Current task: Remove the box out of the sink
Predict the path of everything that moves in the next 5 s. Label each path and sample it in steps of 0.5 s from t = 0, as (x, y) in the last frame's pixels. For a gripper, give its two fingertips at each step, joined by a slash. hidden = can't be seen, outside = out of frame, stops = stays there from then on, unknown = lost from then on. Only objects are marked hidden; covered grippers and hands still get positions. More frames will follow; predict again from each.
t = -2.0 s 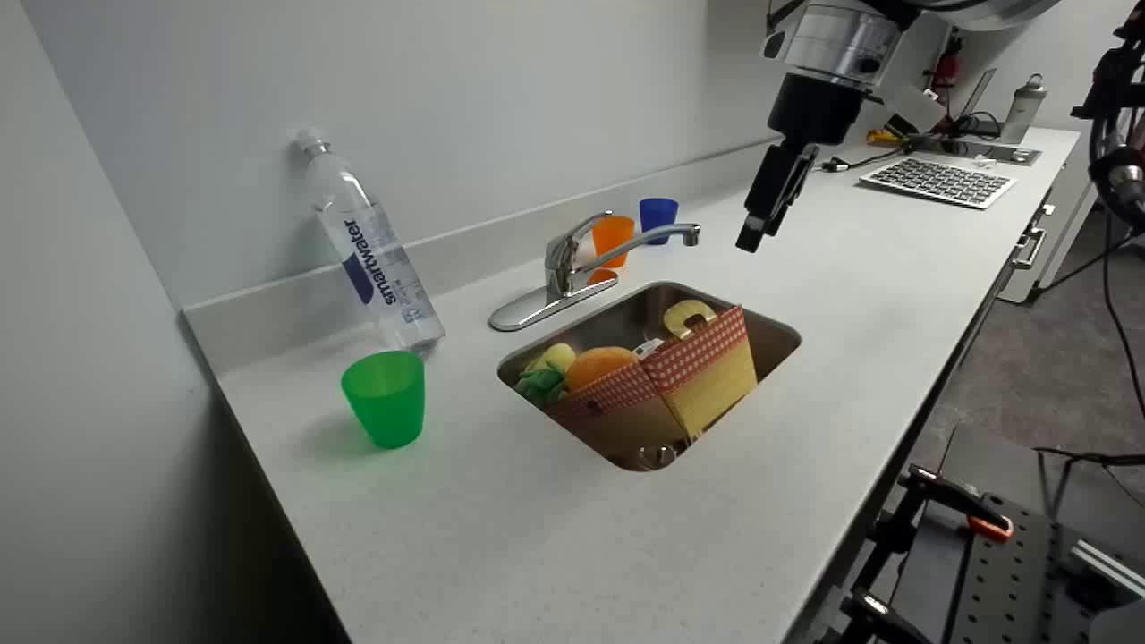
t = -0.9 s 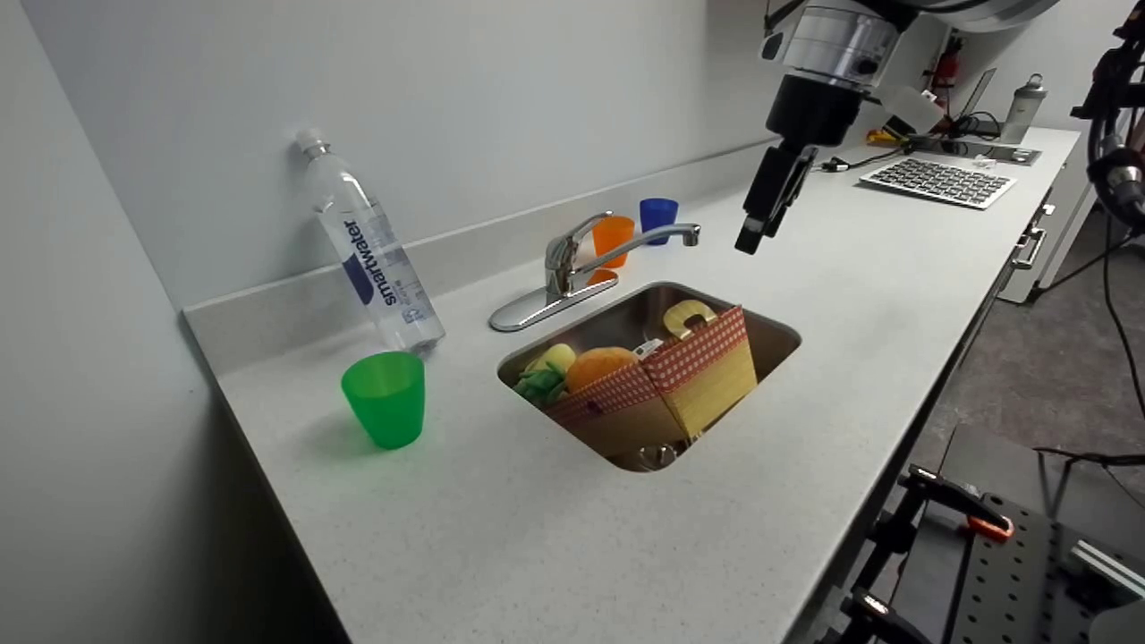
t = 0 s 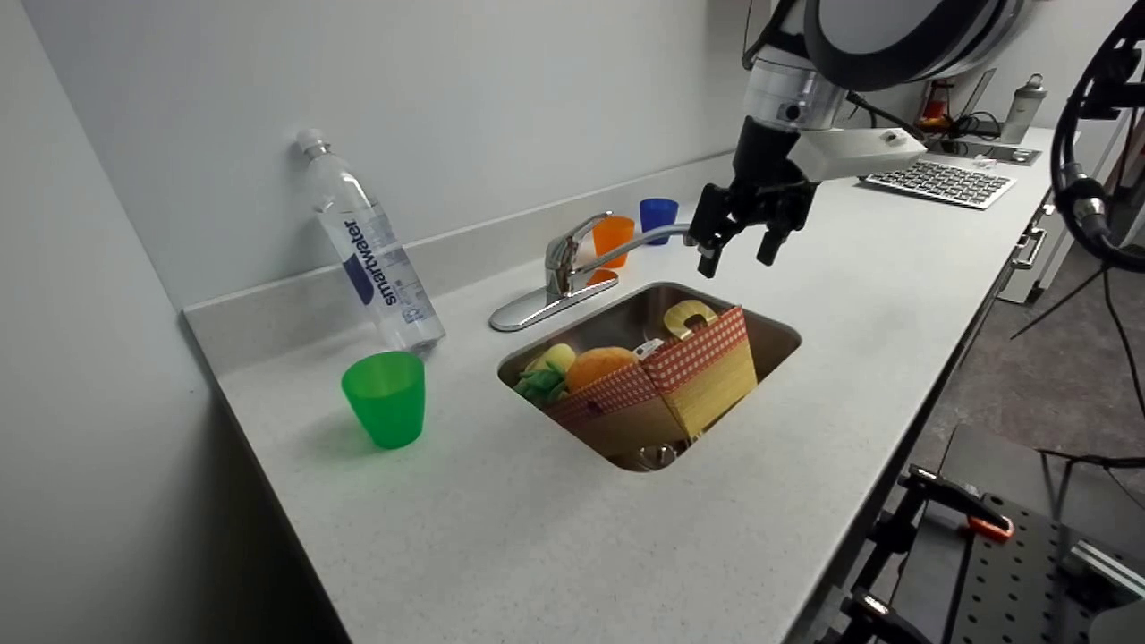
red checkered cardboard box: (644, 385) (644, 385) (644, 385) (644, 386) (644, 387) (643, 389) (640, 392) (637, 395) (640, 383) (660, 377) (678, 374)
orange plush pineapple: (589, 376) (589, 376) (589, 376) (590, 378) (590, 380) (590, 382) (588, 385) (587, 388) (590, 390) (608, 381) (624, 373)
yellow plush banana: (549, 367) (549, 367) (549, 367) (548, 366) (547, 365) (544, 365) (540, 366) (535, 367) (534, 382) (553, 404) (573, 422)
plush strawberry: hidden hidden hidden hidden hidden hidden hidden (685, 390) (682, 362) hidden hidden
gripper: (761, 260)/(708, 273) (776, 292)/(709, 299) (748, 297)/(678, 291) (754, 320)/(681, 316) (765, 334)/(691, 337) (762, 340)/(702, 350) (741, 351)/(721, 357) (734, 350)/(722, 355) (716, 313)/(704, 318) (715, 262)/(706, 266) (786, 250)/(778, 255)

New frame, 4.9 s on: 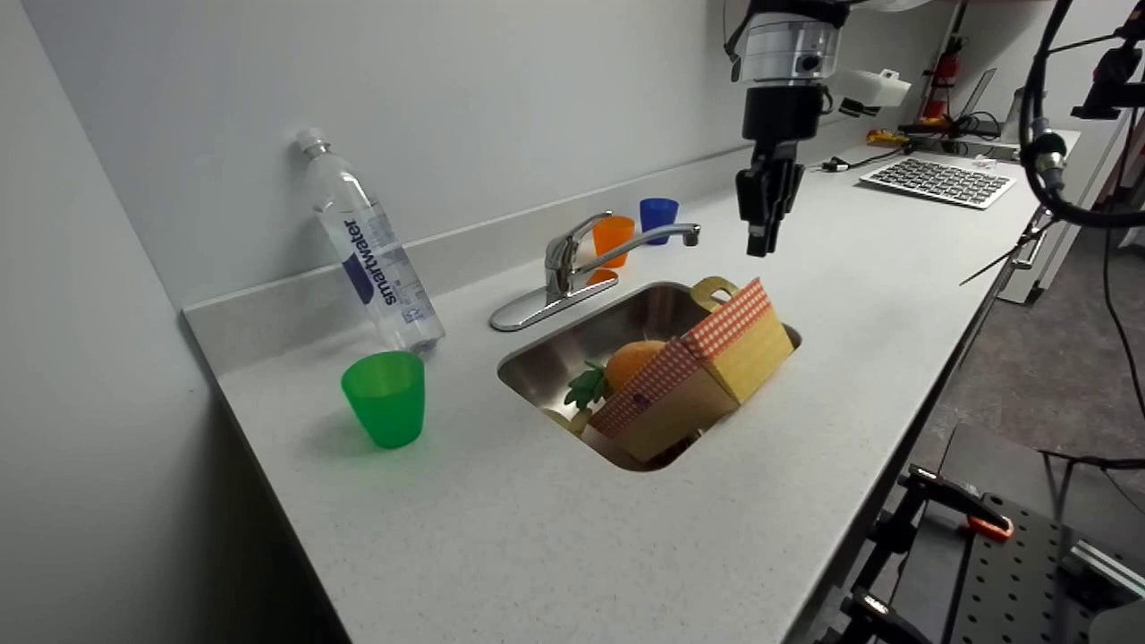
red checkered cardboard box: (680, 376) (674, 370) (669, 365) (664, 360) (664, 360) (664, 360) (662, 361) (658, 367) (662, 364) (680, 355) (705, 336)
orange plush pineapple: (626, 372) (617, 376) (608, 379) (599, 383) (599, 383) (599, 383) (599, 383) (594, 390) (605, 411) (632, 425) (659, 429)
plush watermelon slice: hidden hidden hidden hidden hidden hidden hidden (628, 372) (635, 382) (655, 383) (680, 365)
red plush apple: hidden hidden hidden hidden hidden hidden hidden (594, 370) (585, 380) (594, 386) (623, 371)
gripper: (763, 250)/(756, 254) (813, 250)/(805, 255) (775, 249)/(766, 253) (760, 248)/(720, 258) (742, 255)/(683, 260) (730, 268)/(669, 271) (723, 279)/(661, 282) (715, 292)/(665, 296) (718, 305)/(700, 310) (747, 294)/(743, 297) (779, 270)/(775, 273)

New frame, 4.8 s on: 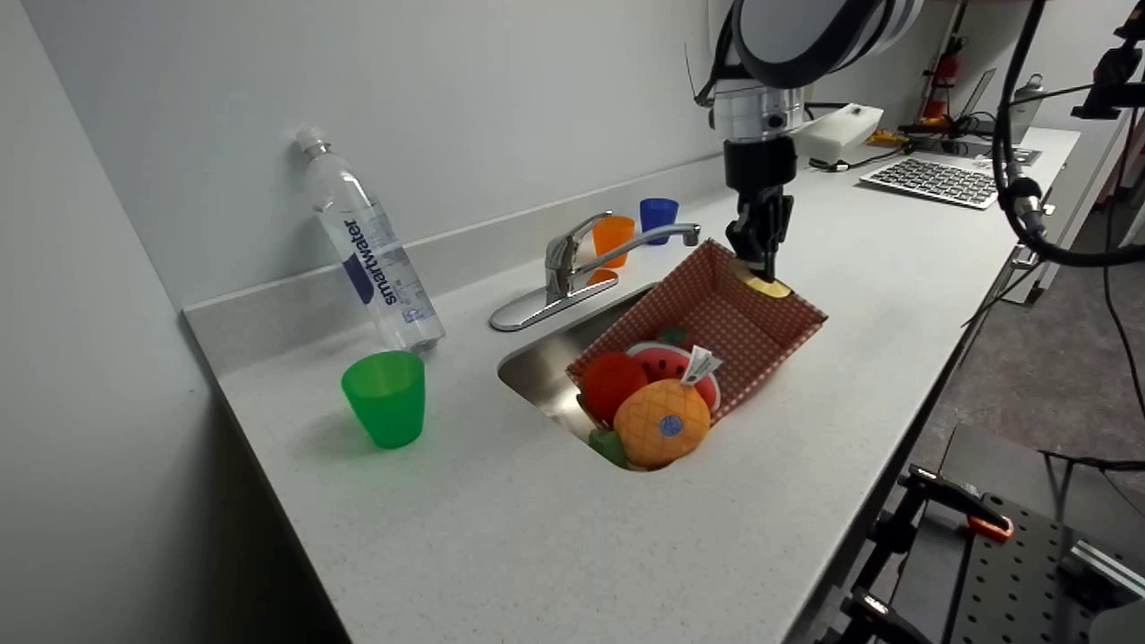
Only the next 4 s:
red checkered cardboard box: (698, 347) (716, 320) (734, 293) (754, 273) (775, 266) (789, 259) (800, 249) (801, 255) (801, 261)
orange plush pineapple: (655, 426) (664, 434) (674, 443) stops
plush watermelon slice: (673, 377) (692, 347) (712, 316) (733, 291) (755, 277) (771, 265) (782, 254) stops
red plush apple: (612, 385) (639, 351) (667, 317) (694, 286) (717, 265) (734, 252) (746, 241) (751, 243) (757, 245)
plush strawberry: (671, 345) (688, 340) (704, 335) (723, 323) (743, 303) (761, 289) (773, 277) hidden hidden
gripper: (765, 279)/(762, 282) (796, 258)/(792, 261) (809, 229)/(805, 231) (815, 216)/(811, 217) (840, 225)/(835, 226) (846, 213)/(842, 214) (857, 204)/(853, 205) (876, 203)/(861, 206) (874, 175)/(841, 183)

